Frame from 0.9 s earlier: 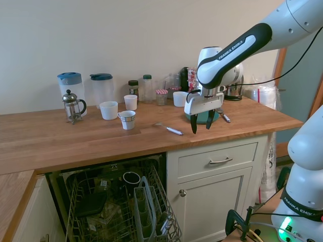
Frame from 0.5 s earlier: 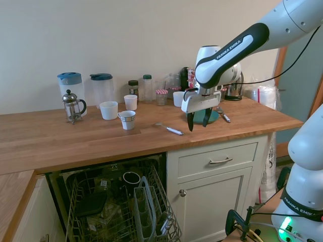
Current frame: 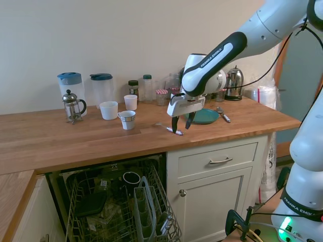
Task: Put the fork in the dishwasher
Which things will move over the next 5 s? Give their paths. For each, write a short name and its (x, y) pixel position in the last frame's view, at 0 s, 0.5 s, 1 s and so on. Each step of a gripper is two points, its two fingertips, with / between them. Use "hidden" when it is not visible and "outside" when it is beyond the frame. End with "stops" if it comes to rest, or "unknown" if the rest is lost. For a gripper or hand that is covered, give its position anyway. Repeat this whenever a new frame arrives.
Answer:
silver fork: (171, 130) (171, 130) (171, 130) (171, 129) (173, 129) (174, 126) (172, 116) (172, 114) (173, 122) (175, 140) (171, 159)
robot gripper: (175, 133)/(187, 129) (169, 134)/(181, 130) (170, 134)/(179, 131) (171, 133)/(178, 130) (175, 132)/(178, 130) (175, 129)/(179, 127) (175, 114)/(179, 113) (174, 108)/(178, 106) (175, 112)/(179, 111) (176, 131)/(180, 129) (173, 152)/(176, 149)

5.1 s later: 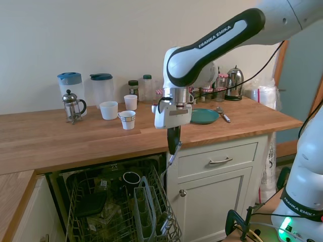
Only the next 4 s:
silver fork: (171, 162) (164, 176) (161, 184) (160, 190) (159, 194) (157, 199) (155, 201) (153, 204) (152, 208)
robot gripper: (172, 154)/(176, 152) (166, 168)/(169, 165) (162, 177)/(166, 174) (162, 183)/(166, 180) (160, 188)/(164, 185) (158, 193)/(162, 190) (155, 195)/(161, 191) (150, 193)/(160, 188) (146, 191)/(157, 186)

